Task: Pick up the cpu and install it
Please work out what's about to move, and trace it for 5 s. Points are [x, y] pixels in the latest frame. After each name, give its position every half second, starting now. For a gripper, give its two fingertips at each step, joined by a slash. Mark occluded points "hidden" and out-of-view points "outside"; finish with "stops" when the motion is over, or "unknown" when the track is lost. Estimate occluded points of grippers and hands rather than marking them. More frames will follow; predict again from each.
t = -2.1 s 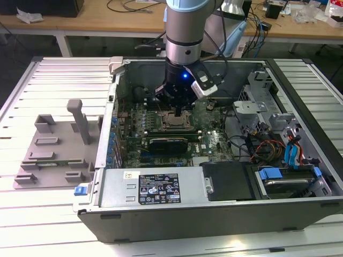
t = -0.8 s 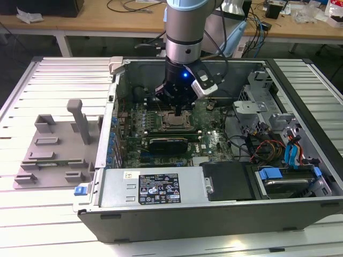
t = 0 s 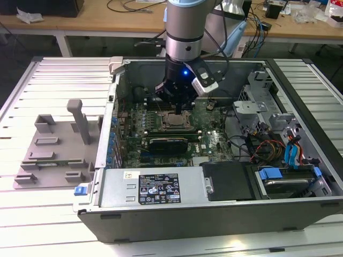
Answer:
gripper: [178, 113]/[178, 113] [178, 112]/[178, 112] [176, 112]/[176, 112] [171, 112]/[171, 112] [165, 112]/[165, 112] [162, 106]/[162, 106] [159, 105]/[158, 105] [154, 104]/[154, 104] [152, 104]/[152, 104] [151, 101]/[151, 101] [151, 101]/[150, 101]

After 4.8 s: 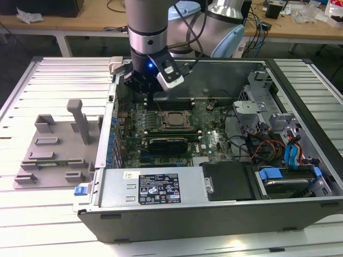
metal CPU socket lever: [158, 104] [158, 104] [159, 104] [159, 104] [166, 105] [172, 106] stops
gripper: [151, 101]/[151, 101] [150, 100]/[149, 100] [150, 98]/[150, 98] [153, 98]/[153, 98] [160, 98]/[160, 98] [165, 98]/[165, 98] [166, 100]/[165, 100] [167, 100]/[166, 100] stops

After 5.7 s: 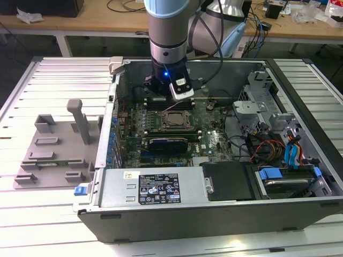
gripper: [169, 104]/[169, 104] [170, 103]/[170, 103] [171, 104]/[171, 104] [172, 104]/[171, 104] [173, 105]/[173, 105] [174, 105]/[174, 105] [174, 105]/[174, 105] [174, 105]/[174, 105] stops

